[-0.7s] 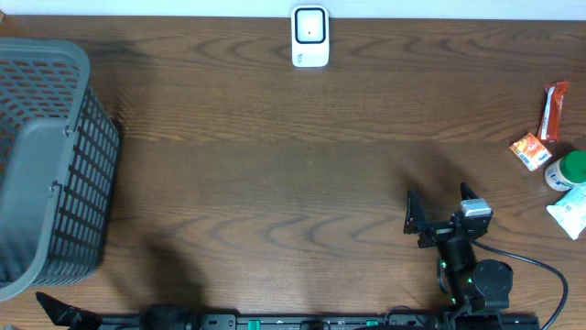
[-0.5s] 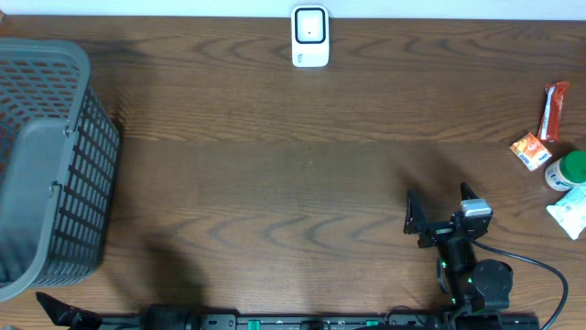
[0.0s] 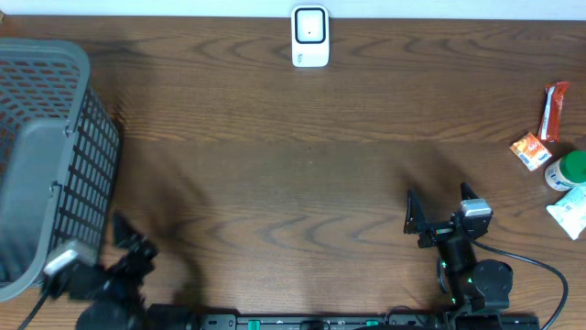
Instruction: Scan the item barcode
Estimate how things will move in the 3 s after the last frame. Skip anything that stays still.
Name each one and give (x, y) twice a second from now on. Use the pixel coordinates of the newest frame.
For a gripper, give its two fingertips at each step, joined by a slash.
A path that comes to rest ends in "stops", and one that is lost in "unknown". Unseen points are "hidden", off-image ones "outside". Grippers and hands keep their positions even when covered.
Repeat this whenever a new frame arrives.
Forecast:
robot's left gripper: (83, 236)/(120, 210) (138, 197)/(171, 182) (142, 198)/(175, 184) (137, 198)/(171, 183) stops

